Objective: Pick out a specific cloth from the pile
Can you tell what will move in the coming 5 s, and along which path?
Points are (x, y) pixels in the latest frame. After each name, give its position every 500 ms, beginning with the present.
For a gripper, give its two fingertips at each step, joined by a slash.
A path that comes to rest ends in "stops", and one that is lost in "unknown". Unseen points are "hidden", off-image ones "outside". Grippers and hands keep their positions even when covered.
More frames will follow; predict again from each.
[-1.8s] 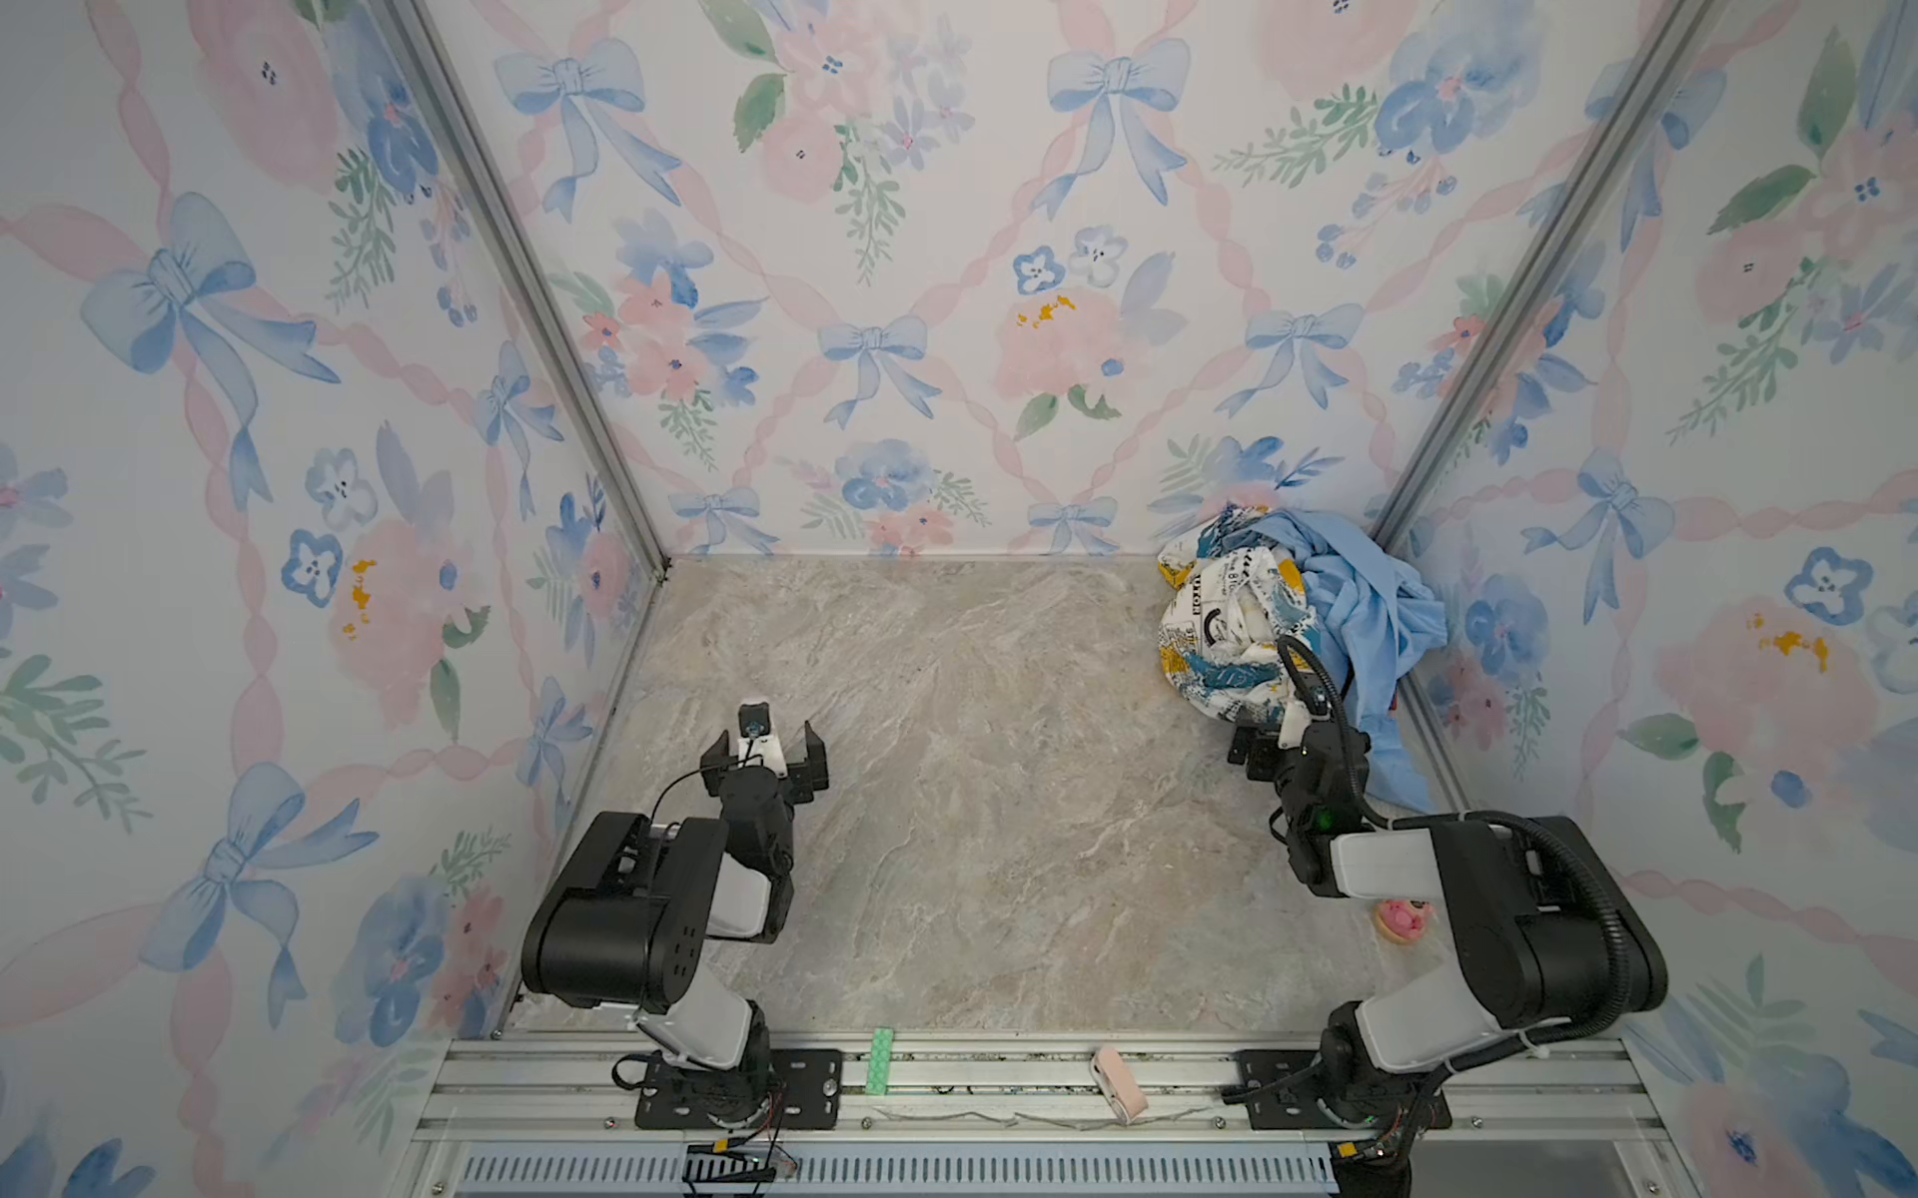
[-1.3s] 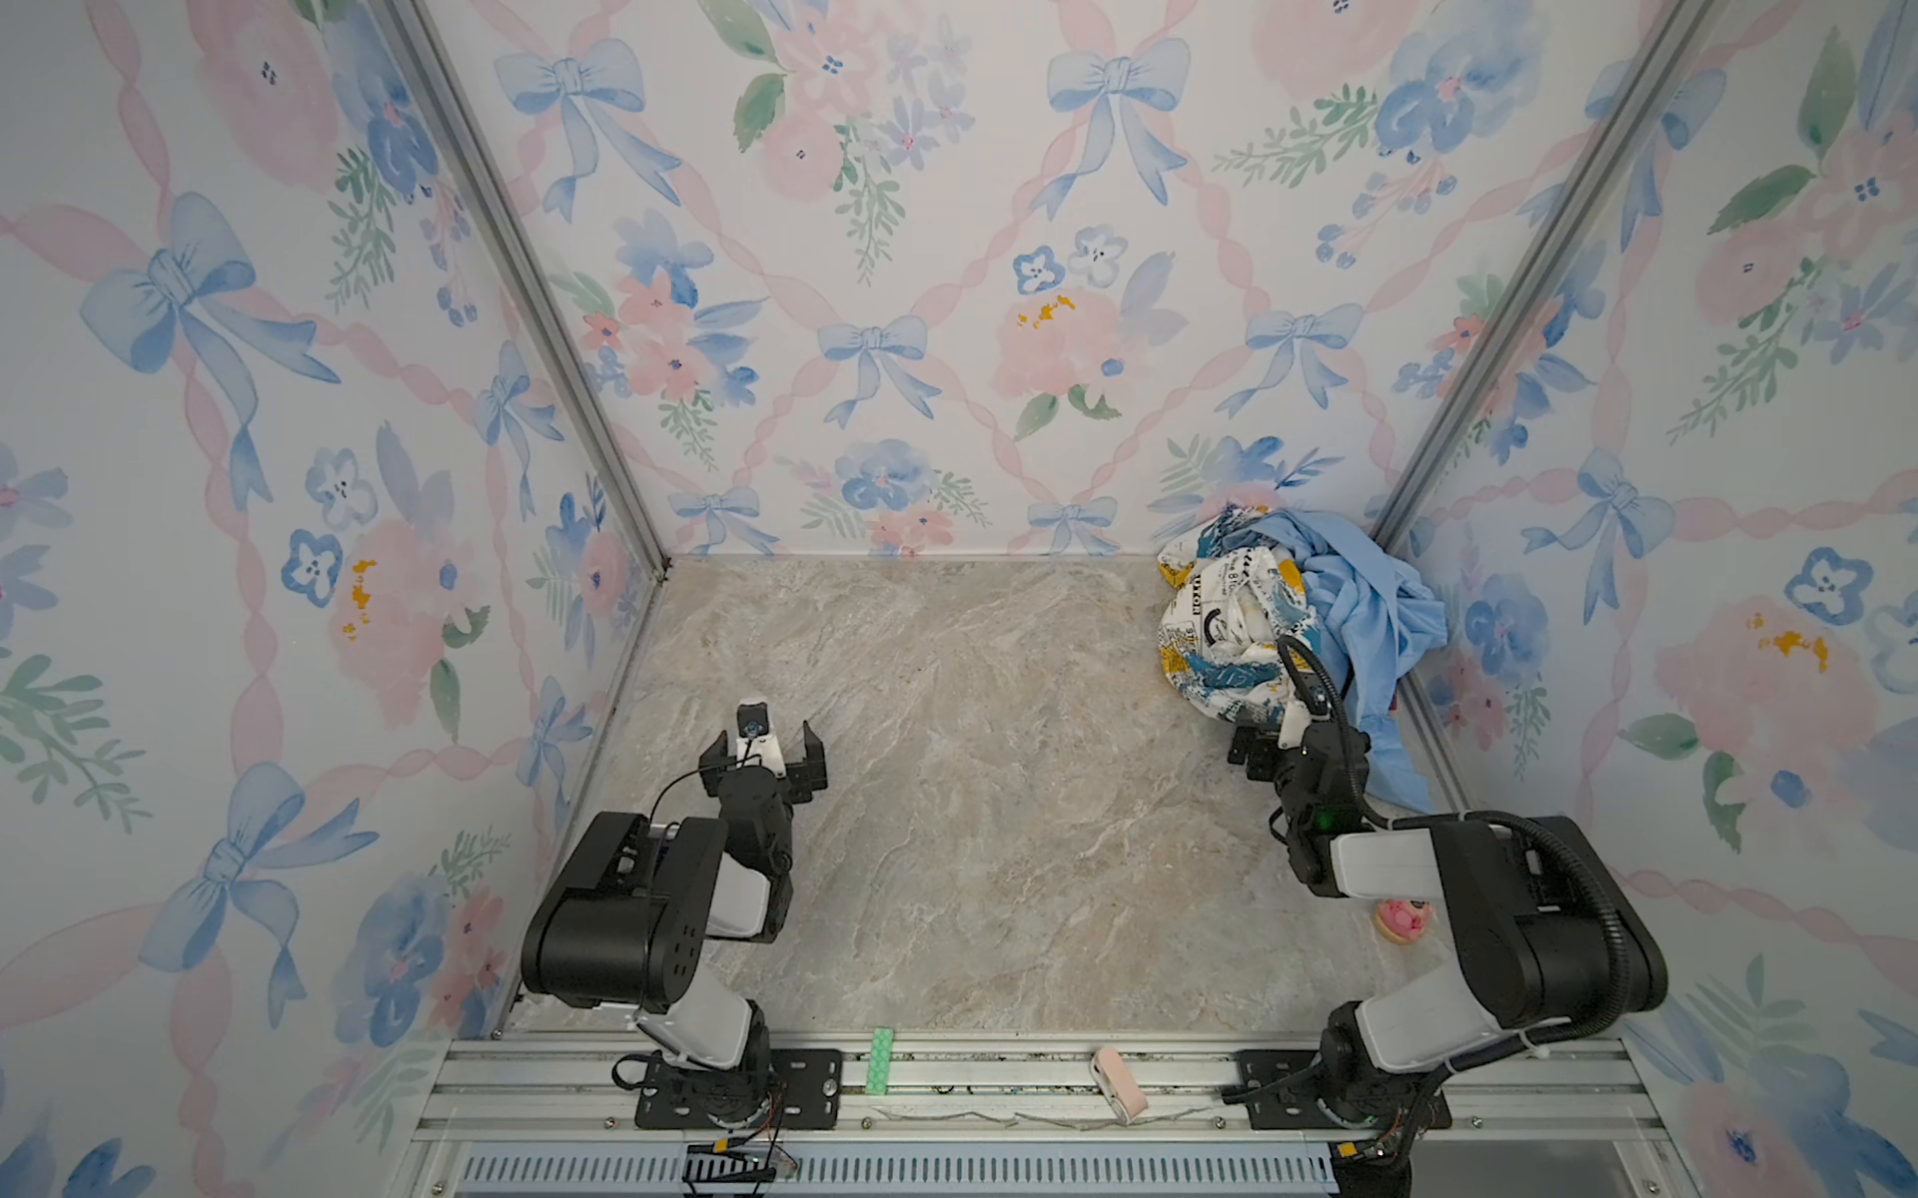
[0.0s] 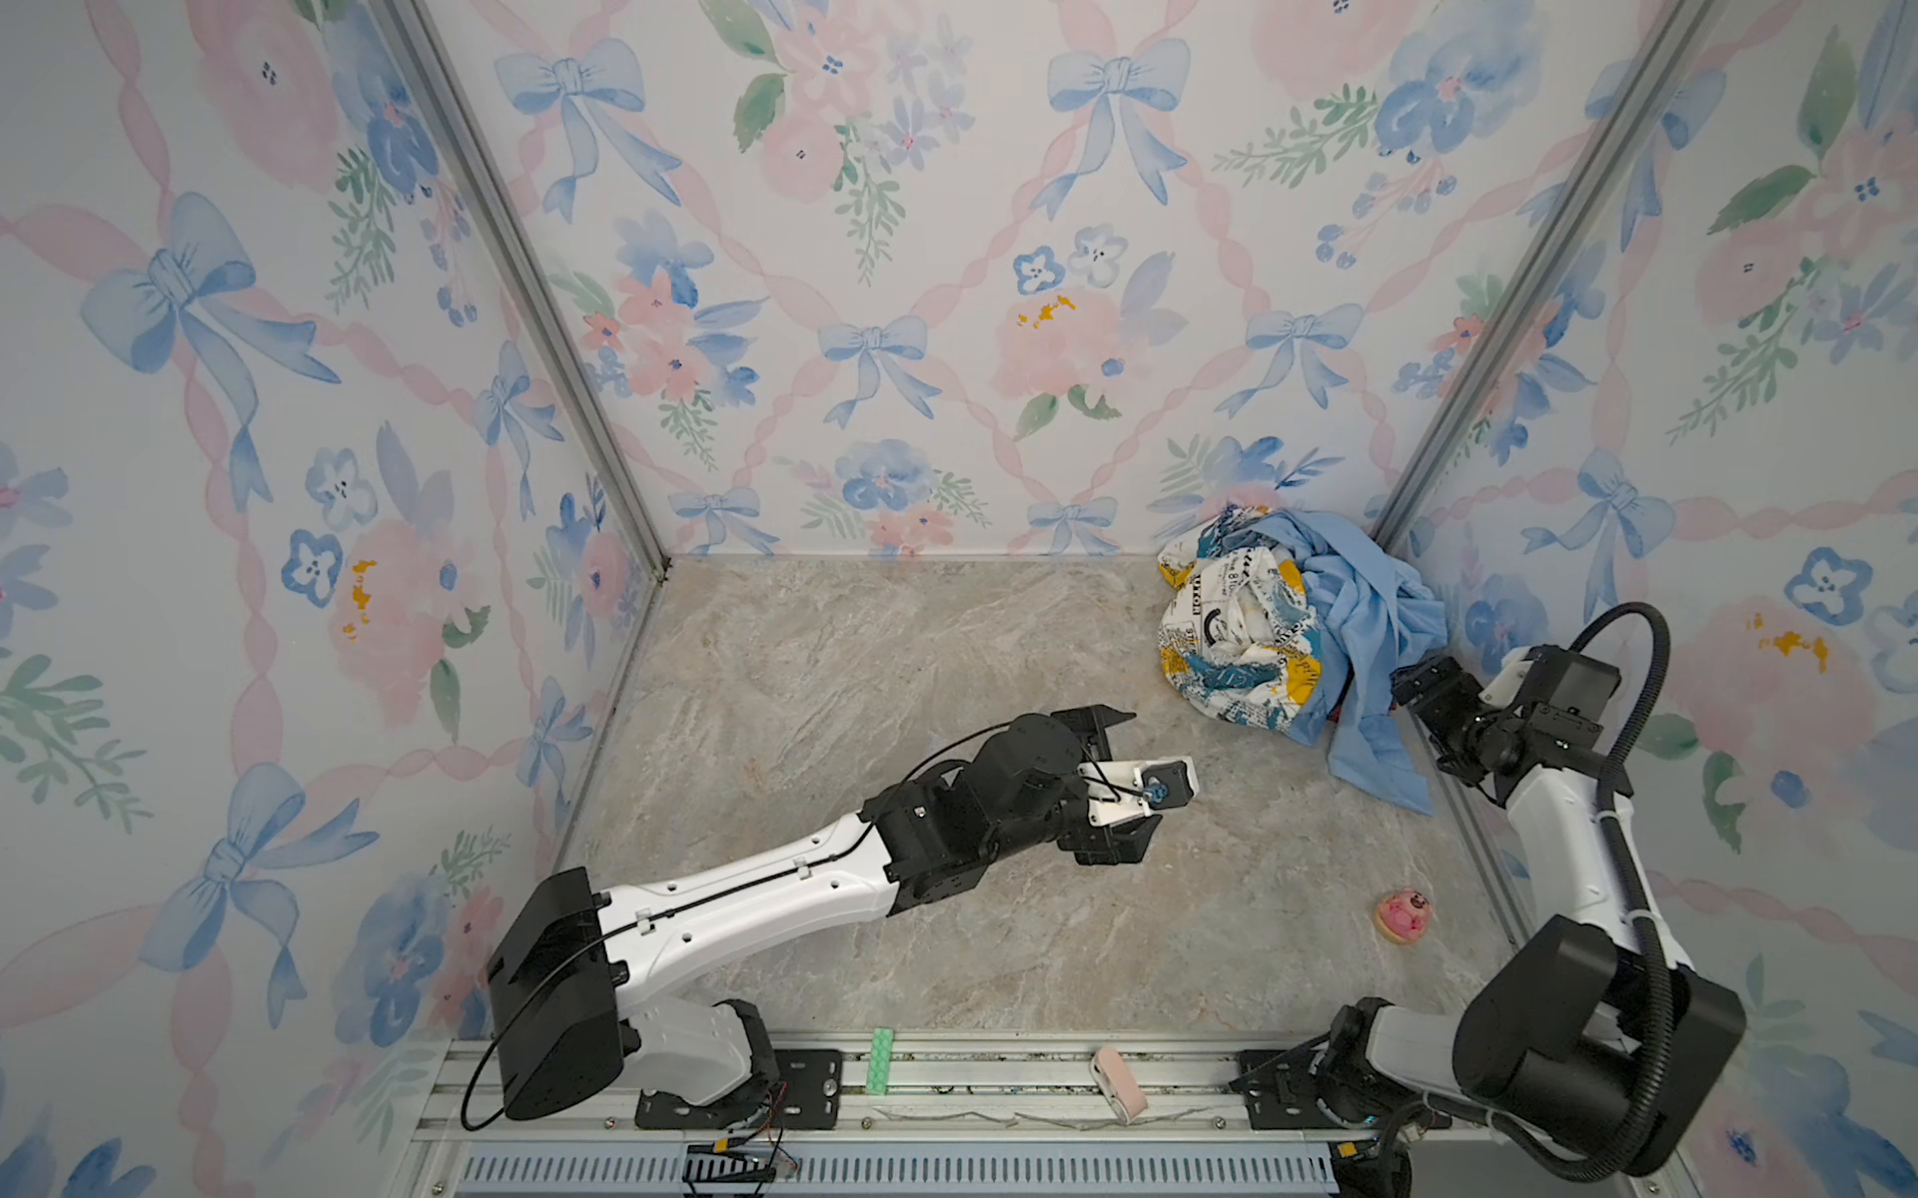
red and black plaid shirt: hidden hidden hidden hidden hidden hidden (1328, 677) (1352, 625) (1392, 538) (1203, 583) (1111, 676)
light blue shirt: (1364, 632) (1364, 632) (1364, 632) (1364, 632) (1364, 632) (1364, 632) (1362, 632) (1353, 649) (1339, 677) (1322, 673) (1309, 652)
white, teal and yellow printed cloth: (1238, 623) (1238, 623) (1238, 623) (1238, 623) (1238, 623) (1238, 623) (1232, 623) (1227, 627) (1223, 634) (1206, 635) (1197, 635)
left gripper: (1136, 713)/(1160, 818) (1112, 734)/(1142, 836) (1109, 726)/(1152, 823) (1109, 729)/(1154, 824) (1111, 735)/(1155, 828) (1117, 742)/(1159, 835) (1129, 760)/(1169, 855) (1140, 772)/(1177, 872) (1146, 775)/(1180, 882) (1057, 685)/(1121, 769) (984, 693)/(1053, 752)
right gripper: (1391, 686)/(1435, 653) (1415, 701)/(1459, 683) (1425, 701)/(1465, 683) (1407, 696)/(1445, 674) (1387, 692)/(1424, 665) (1386, 686)/(1422, 658) (1397, 672)/(1419, 653) (1424, 529)/(1436, 517) (1456, 303)/(1466, 291) (1112, 327)/(1119, 313) (1042, 519)/(1074, 555)

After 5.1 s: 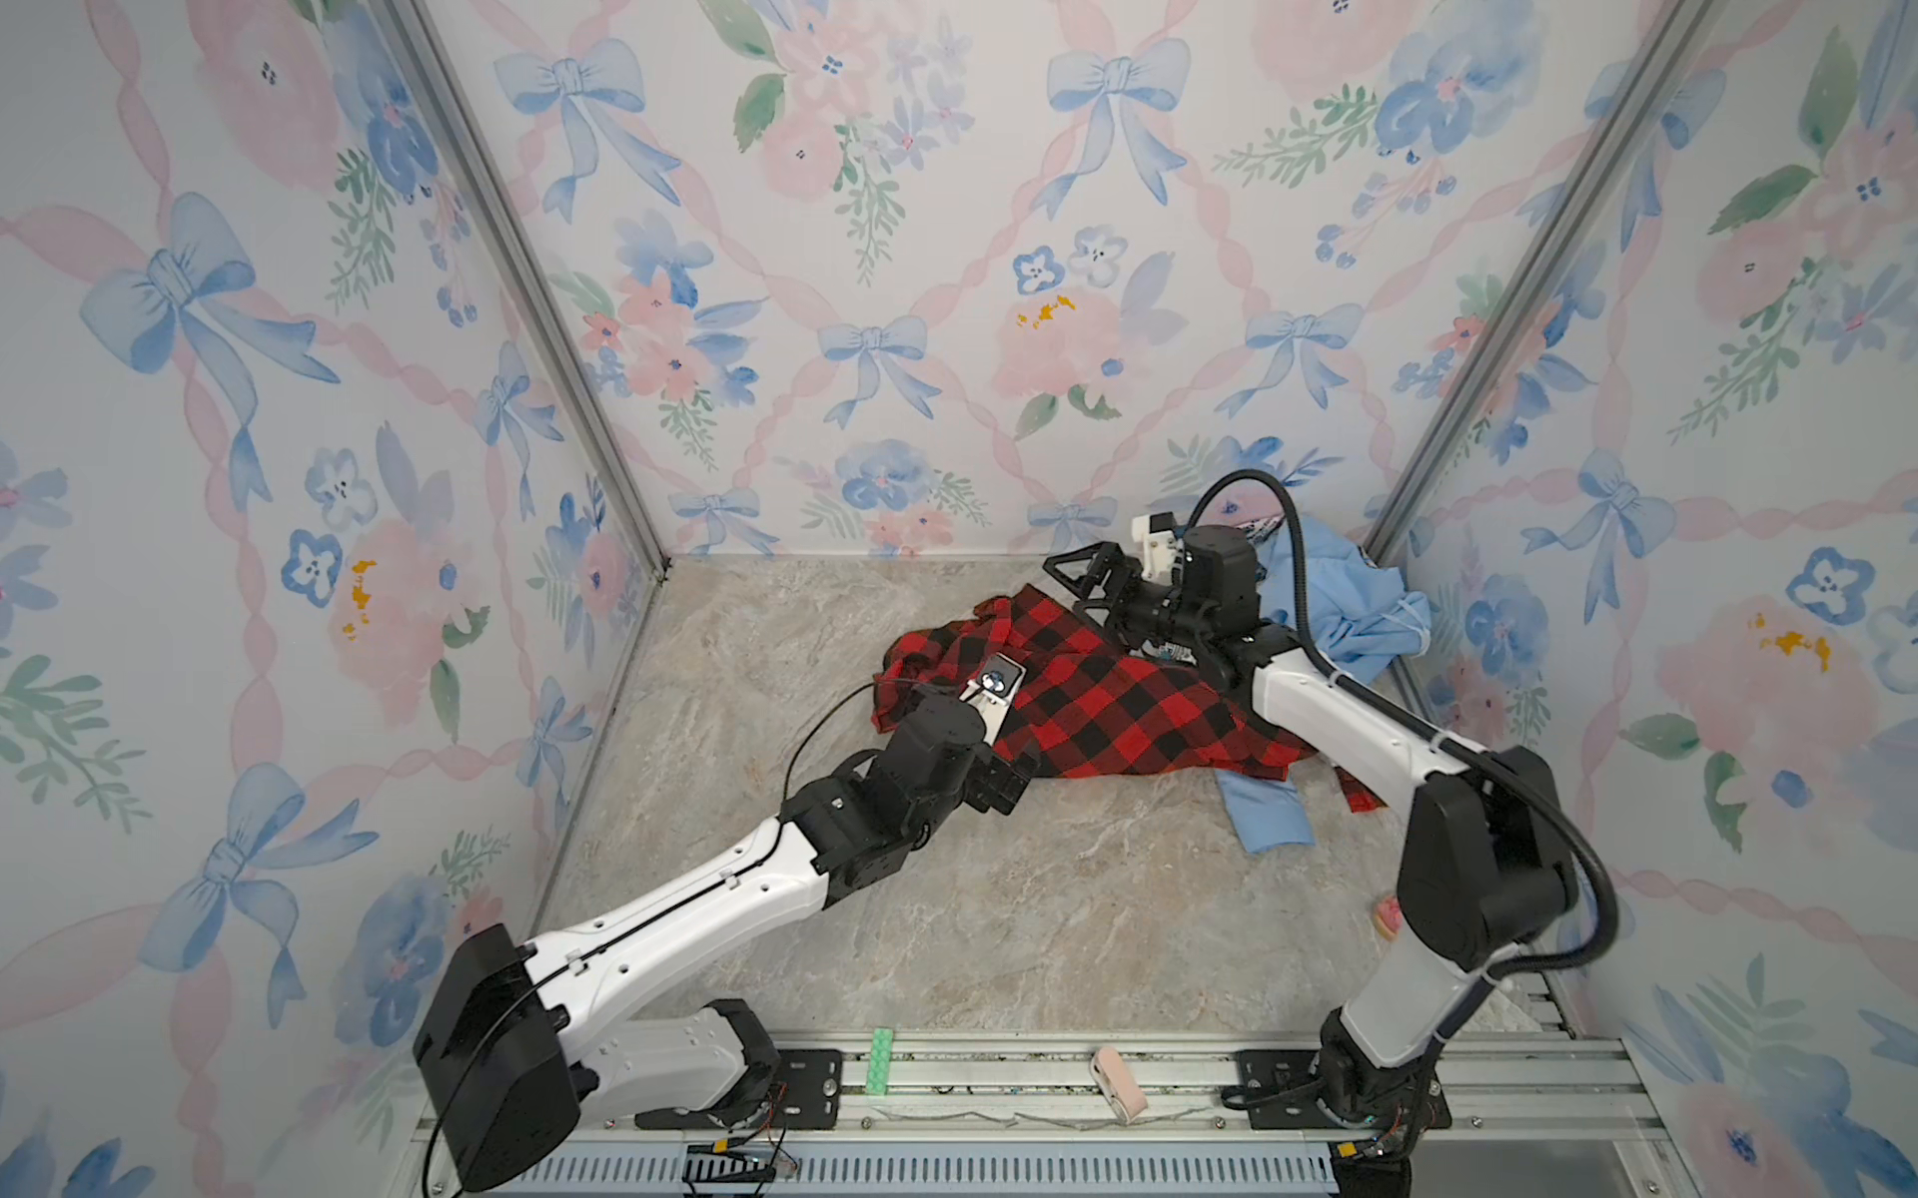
red and black plaid shirt: (1100, 695) (1100, 695) (1137, 662) (1188, 617) (958, 551) (739, 589) (842, 625) (863, 676) stops
left gripper: (971, 701)/(1040, 755) (1085, 668)/(1116, 700) (1125, 592)/(1142, 615) (1139, 501)/(1150, 518) (943, 431)/(954, 442) (782, 480)/(799, 484) (784, 533)/(802, 539) (770, 596)/(807, 602) (850, 622)/(909, 636) (941, 732)/(984, 775) (955, 762)/(978, 787)
right gripper: (1046, 563)/(1085, 611) (1216, 762)/(1246, 824) (1259, 812)/(1284, 877) (1254, 807)/(1277, 873) (1247, 801)/(1268, 866) (1239, 795)/(1260, 858) (1233, 796)/(1254, 859) (1236, 799)/(1257, 862) (1177, 802)/(1200, 857) (1074, 811)/(1109, 865) (1087, 812)/(1122, 871)

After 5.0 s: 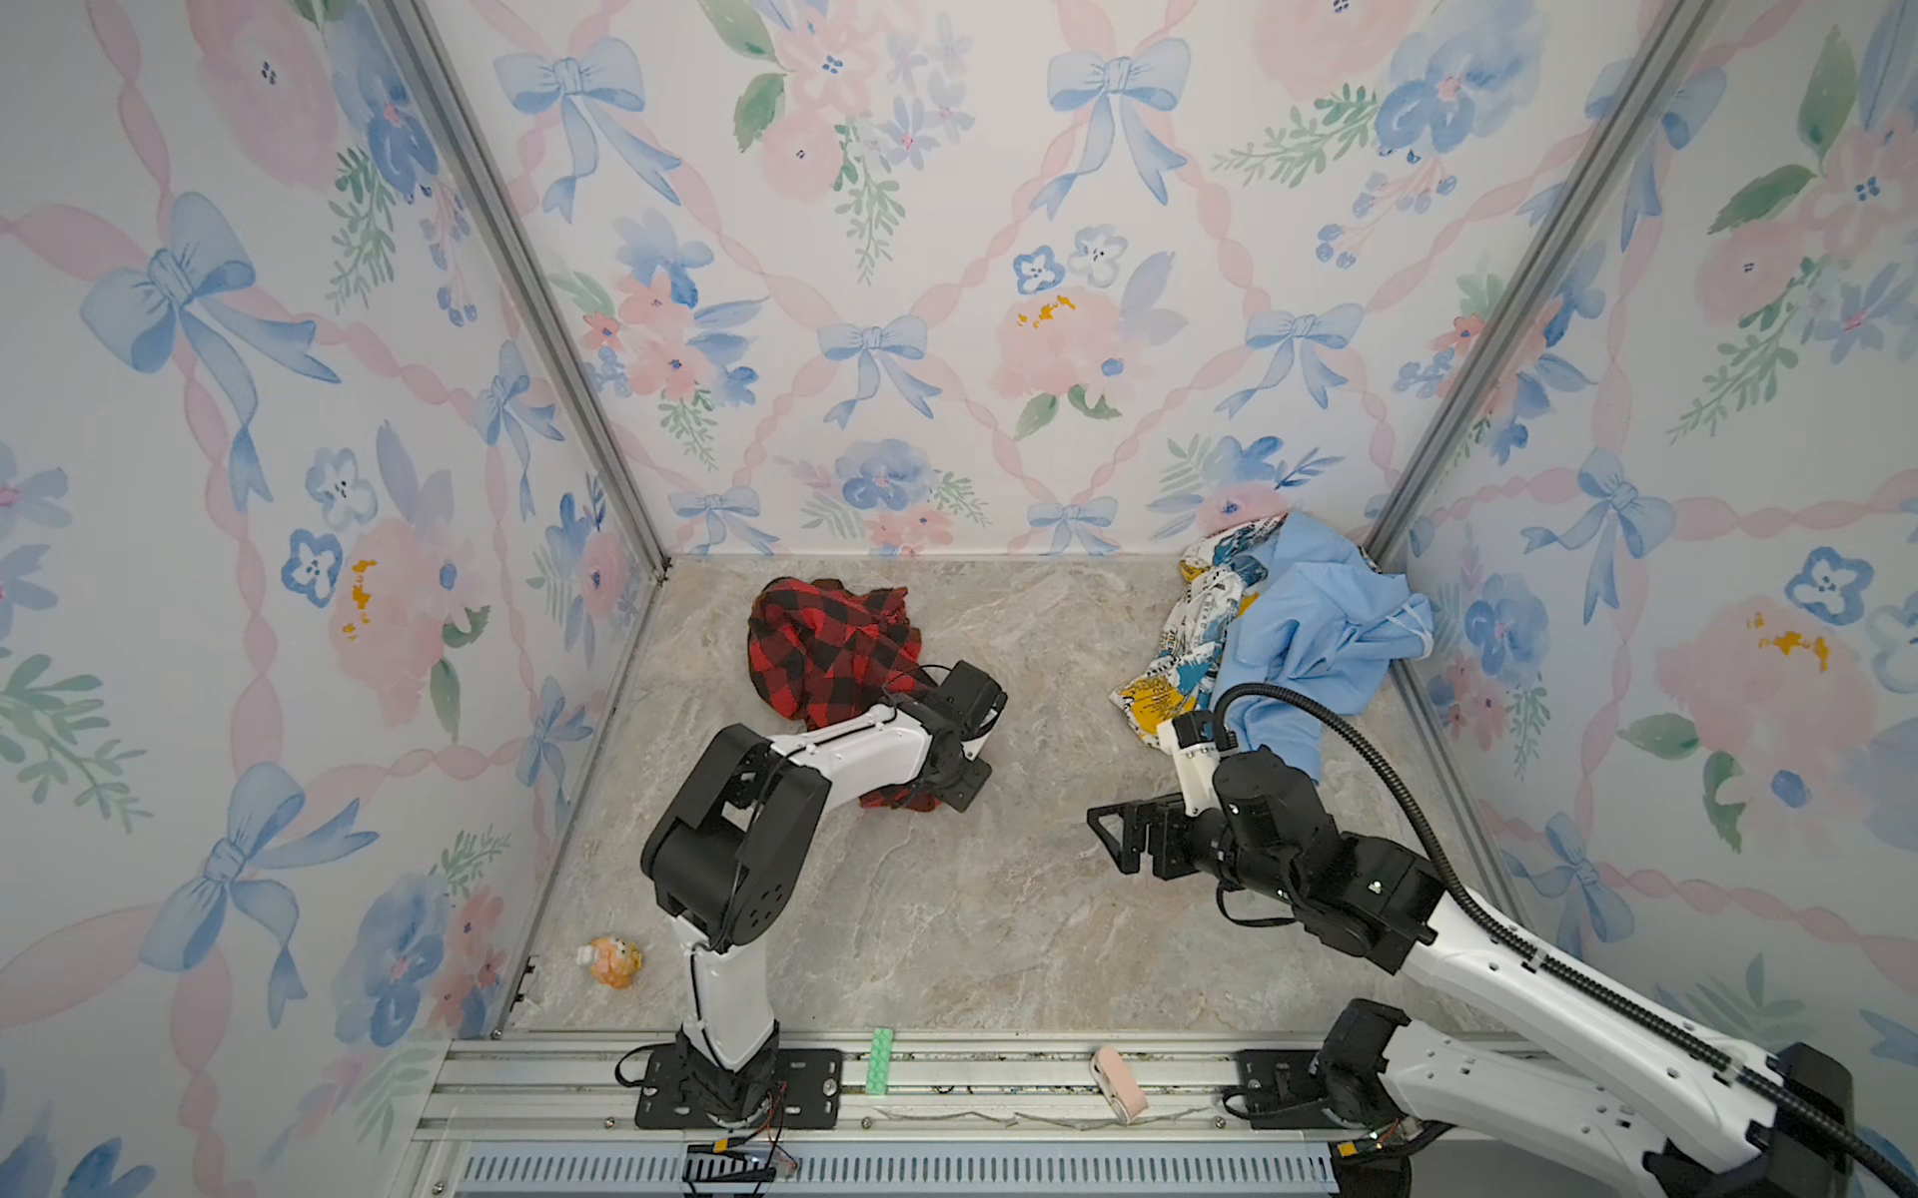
red and black plaid shirt: (860, 683) (845, 638) (836, 649) (833, 653) (833, 653) (833, 653) (833, 653) (869, 651) (892, 647) (867, 644) (743, 654)
left gripper: (956, 764)/(977, 788) (893, 581)/(908, 587) (821, 601)/(850, 605) (805, 620)/(836, 625) (795, 614)/(835, 620) (789, 600)/(835, 609) (786, 600)/(822, 619) (832, 615)/(864, 633) (859, 626)/(886, 638) (844, 635)/(863, 642) (771, 650)/(789, 656)

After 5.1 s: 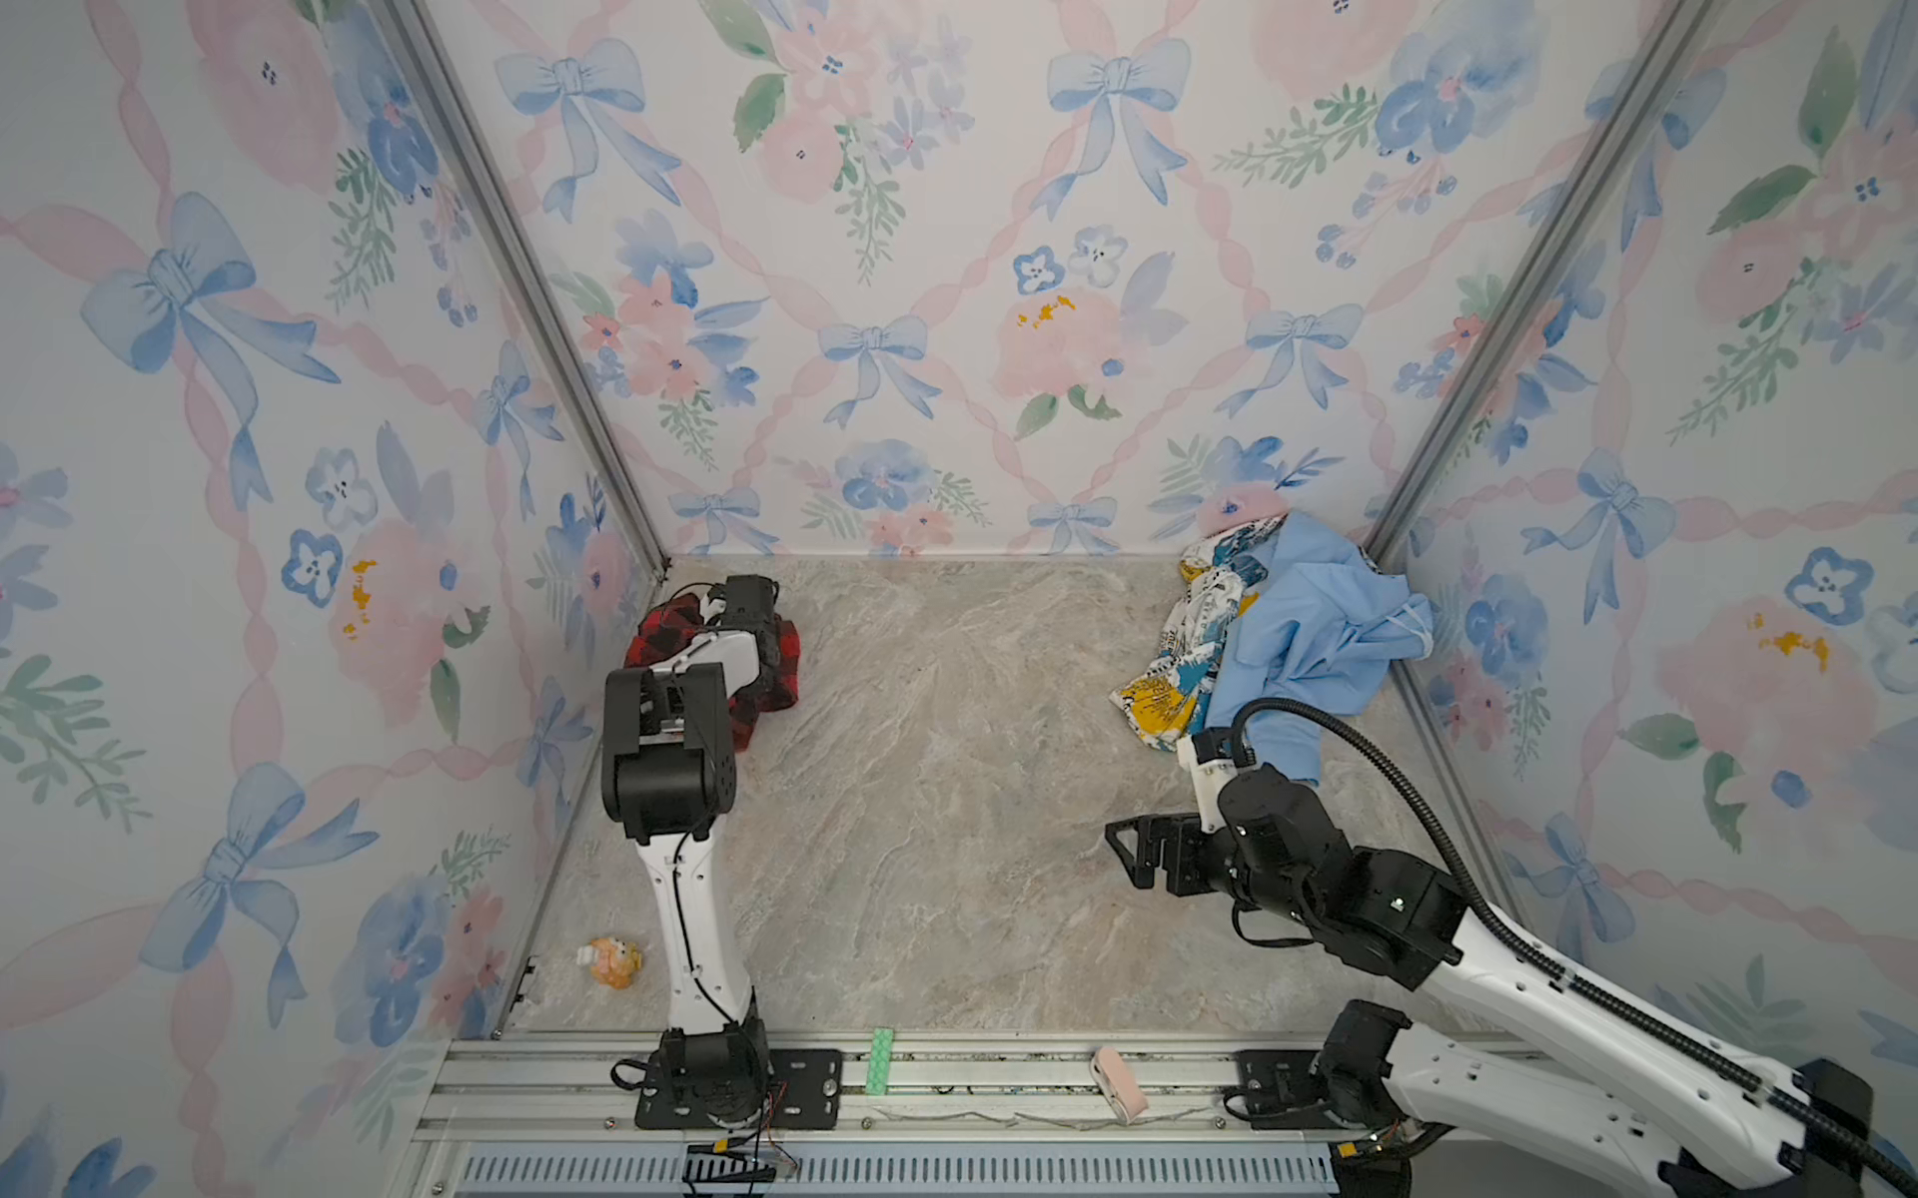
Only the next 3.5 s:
red and black plaid shirt: (716, 656) (743, 632) stops
left gripper: (755, 653)/(773, 659) (755, 623)/(773, 629) (740, 611)/(773, 617) (728, 596)/(776, 602) (703, 657)/(771, 652) (680, 806)/(767, 773) (700, 761)/(787, 740) (716, 730)/(801, 719)
right gripper: (1103, 827)/(1139, 887) (1094, 827)/(1124, 881) (1085, 824)/(1118, 881) (1088, 821)/(1121, 878) (1174, 805)/(1216, 856) (1289, 803)/(1355, 830) (1286, 790)/(1352, 807) (1247, 745)/(1320, 755)

